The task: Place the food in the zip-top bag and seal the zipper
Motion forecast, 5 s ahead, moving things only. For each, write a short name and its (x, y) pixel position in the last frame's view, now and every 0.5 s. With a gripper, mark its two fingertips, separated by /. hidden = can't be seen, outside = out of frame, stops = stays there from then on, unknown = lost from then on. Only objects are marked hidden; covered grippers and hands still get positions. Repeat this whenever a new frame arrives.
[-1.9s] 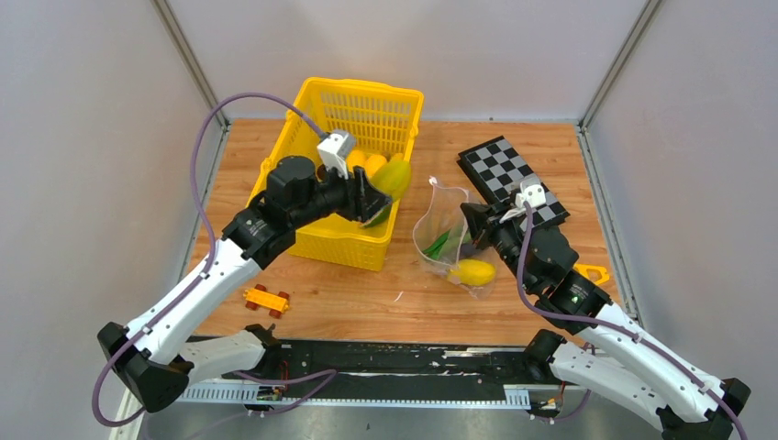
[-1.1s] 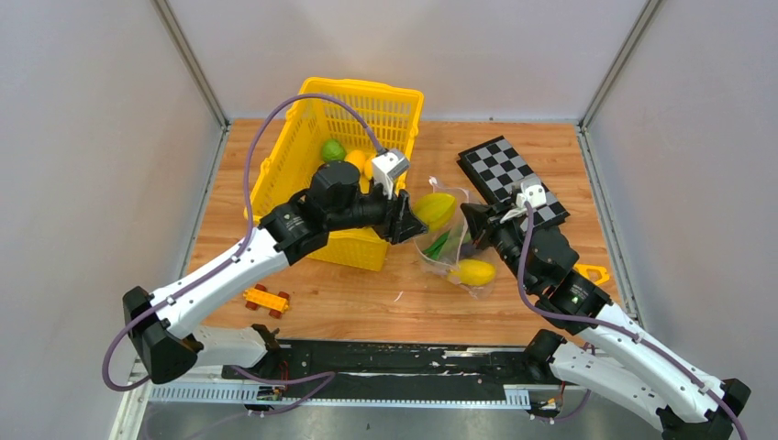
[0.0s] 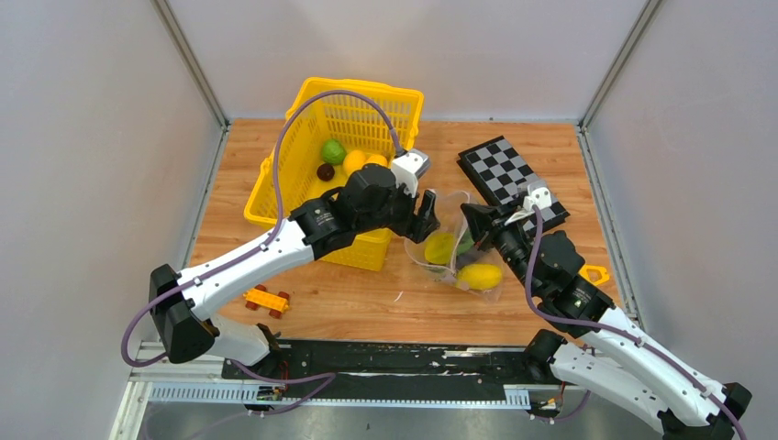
yellow-green starfruit: (444, 247) (469, 236) (469, 236) (472, 239) (469, 235) (469, 232) (468, 227) (466, 229) (474, 225) (471, 221) (480, 231)
yellow oblong mango: (479, 276) (478, 276) (478, 276) (470, 281) (463, 278) (461, 276) (462, 276) (473, 281) (469, 271) stops
green cucumber: (452, 247) (449, 247) (449, 247) (442, 247) (440, 242) (440, 239) (443, 239) (447, 247) (447, 236) stops
robot's left gripper: (416, 210)/(439, 225) (409, 210)/(433, 226) (427, 224)/(432, 229) (428, 213)/(428, 213) (430, 209)/(430, 209) (432, 208)/(432, 208) (432, 203)/(432, 203) (423, 196)/(448, 208) (416, 216)/(440, 230) (425, 225)/(431, 228) (432, 211)/(432, 211)
robot's right gripper: (463, 204)/(464, 204) (469, 203)/(470, 203) (473, 202)/(474, 202) (459, 215)/(462, 213) (449, 219)/(472, 208) (459, 201)/(469, 198) (465, 210)/(466, 209) (474, 203)/(475, 203) (477, 189)/(478, 189) (474, 191)/(475, 191) (472, 203)/(473, 202)

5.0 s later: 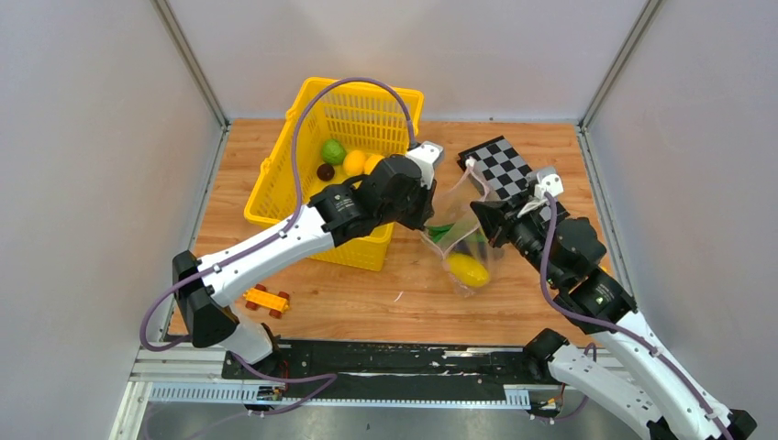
yellow oblong mango: (468, 270) (444, 276) (453, 273) (457, 267) (477, 270) stops
dark purple eggplant: (474, 248) (454, 256) (460, 252) (464, 245) (479, 247) stops
robot's left gripper: (432, 212)/(432, 212) (444, 205)/(444, 205) (443, 210)/(443, 210) (431, 207)/(446, 215) (413, 188)/(443, 204) (360, 167)/(396, 177) (335, 163)/(368, 164) (348, 170)/(377, 170) (355, 168)/(382, 166) (364, 176)/(385, 175) (366, 172)/(385, 170)
robot's right gripper: (472, 202)/(473, 202) (478, 201)/(480, 201) (490, 186)/(491, 186) (486, 188)/(487, 188) (486, 194)/(487, 194) (485, 194)/(486, 194) (483, 195)/(484, 195) (479, 196)/(480, 196) (471, 194)/(472, 194) stops

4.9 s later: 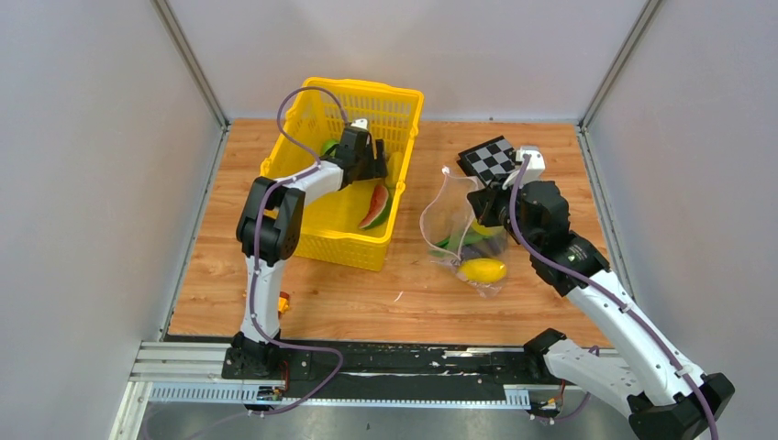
yellow lemon: (374, 165) (374, 165) (374, 165) (374, 166) (368, 160) (410, 193) (444, 217) (446, 218) (443, 236) stops
robot's left gripper: (364, 173)/(386, 170) (359, 170)/(385, 168) (366, 163)/(389, 160) (368, 172)/(385, 169) (359, 150)/(379, 150) (406, 192)/(424, 201) (441, 210)/(458, 225) (432, 203)/(458, 217) (429, 196)/(456, 213) (377, 172)/(413, 186) (350, 158)/(384, 162)

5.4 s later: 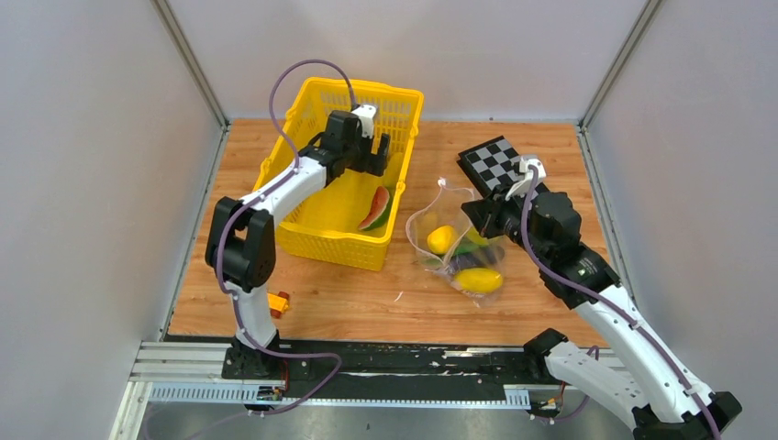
clear zip-top bag: (456, 242) (455, 242) (455, 242) (457, 243) (458, 244) (460, 245) (462, 245) (464, 246) (466, 246) stops
yellow lemon: hidden hidden (360, 162) hidden (350, 147) (372, 162) (413, 189) (451, 213) (459, 228) (462, 236) (465, 235)
robot's left gripper: (357, 156)/(385, 164) (358, 148)/(383, 158) (354, 158)/(377, 167) (351, 177)/(370, 181) (342, 165)/(363, 169) (352, 168)/(372, 172) (414, 196)/(430, 213) (436, 215)/(455, 230) (439, 217)/(464, 238) (420, 231)/(448, 249) (430, 261)/(461, 272)

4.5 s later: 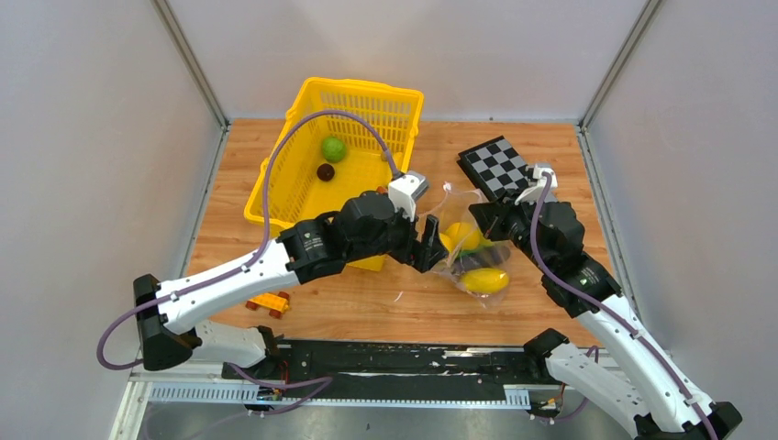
clear zip-top bag: (468, 246) (472, 246) (474, 246) (475, 242) (458, 243) (424, 257) (414, 263) (409, 267) (407, 267) (406, 266) (419, 260)
yellow-green starfruit: (484, 237) (485, 237) (485, 237) (490, 238) (477, 246) (442, 265) (432, 276) (427, 281) (427, 281) (427, 278) (446, 268)
yellow lemon: (446, 244) (452, 241) (456, 239) (458, 234) (454, 238) (426, 250) (417, 264) (413, 270) (412, 270) (411, 267) (427, 254)
yellow lemon: (462, 236) (465, 235) (467, 235) (472, 237) (475, 254) (441, 276) (431, 290) (426, 297) (425, 297) (425, 295) (434, 286)
yellow oblong mango: (484, 281) (485, 281) (485, 281) (486, 281) (458, 289) (411, 305) (397, 313) (392, 317) (392, 318) (391, 317) (400, 298)
green cucumber: (462, 254) (465, 252) (467, 252) (468, 252) (444, 255) (408, 266) (395, 274) (388, 278) (387, 278) (385, 276) (398, 263)
dark purple eggplant: (481, 258) (483, 258) (484, 258) (485, 258) (459, 267) (416, 284) (404, 292) (398, 295) (396, 295) (395, 294) (407, 278)
robot's left gripper: (420, 236)/(448, 253) (430, 261)/(461, 272) (442, 250)/(456, 255) (450, 252)/(450, 252) (434, 234)/(434, 234) (411, 240)/(411, 240) (397, 258)/(397, 258) (389, 265)/(389, 265) (388, 268)/(388, 268) (381, 266)/(381, 266) (364, 252)/(364, 252)
robot's right gripper: (472, 206)/(472, 206) (472, 205)/(473, 205) (471, 206)/(472, 206) (466, 207)/(472, 206) (486, 169)/(510, 160) (488, 179)/(507, 155) (473, 207)/(474, 181) (457, 216)/(453, 188) (445, 219)/(439, 197) (443, 208)/(442, 207) (460, 204)/(460, 203)

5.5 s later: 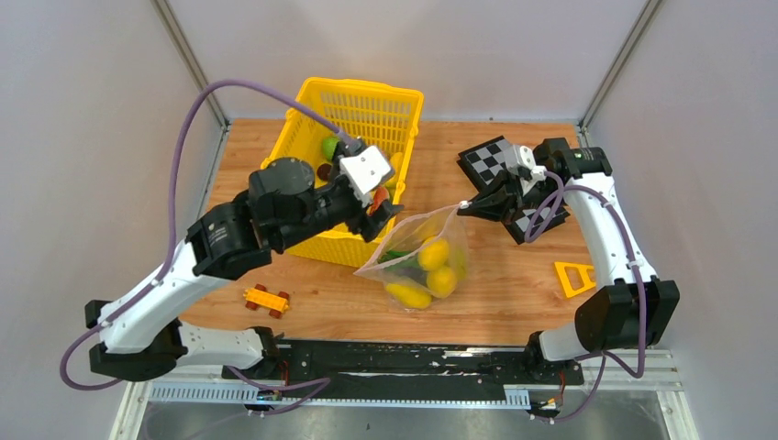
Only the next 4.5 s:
robot's left gripper: (381, 173)/(405, 207) (468, 195)/(479, 221) (467, 198)/(471, 210) (466, 203)/(469, 212) (466, 205)/(468, 211) (466, 205)/(468, 212) (467, 209)/(467, 209) (456, 213)/(456, 213) (436, 223)/(436, 223) (436, 220)/(436, 220)
robot's right gripper: (459, 210)/(458, 209) (459, 211)/(459, 210) (459, 212)/(459, 210) (459, 212)/(459, 211) (459, 212)/(459, 211) (459, 212)/(459, 211) (459, 212)/(459, 211) (460, 213)/(459, 212) (461, 212)/(461, 211) (464, 226)/(460, 203)

